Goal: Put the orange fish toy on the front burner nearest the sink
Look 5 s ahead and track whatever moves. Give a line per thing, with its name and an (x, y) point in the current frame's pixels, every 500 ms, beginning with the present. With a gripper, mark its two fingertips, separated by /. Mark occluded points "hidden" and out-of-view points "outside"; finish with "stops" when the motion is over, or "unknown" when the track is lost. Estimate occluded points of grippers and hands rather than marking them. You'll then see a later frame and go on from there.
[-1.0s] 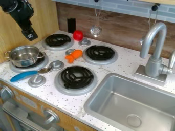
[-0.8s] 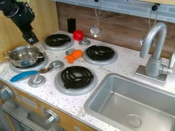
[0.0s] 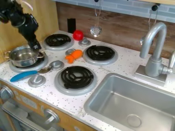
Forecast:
orange fish toy: (74, 56) (74, 56) (74, 56) (74, 56) (74, 56) (74, 56) (74, 55) (75, 52) (75, 43) (70, 56) (67, 74)
black robot gripper: (37, 50)/(36, 44) (50, 54)/(48, 48) (59, 51)/(57, 45) (69, 53)/(67, 47) (69, 58)/(68, 52) (68, 61)/(70, 56) (68, 61)/(70, 57) (68, 57)/(70, 54) (66, 50)/(69, 46) (59, 64)/(63, 59) (56, 82)/(59, 77)

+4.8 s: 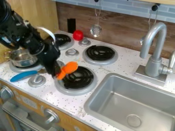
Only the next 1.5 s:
orange fish toy: (67, 70) (69, 78) (75, 73) (75, 73)
black robot gripper: (55, 78)/(59, 73) (57, 86)/(61, 80) (64, 80)/(68, 75) (63, 77)/(68, 73)

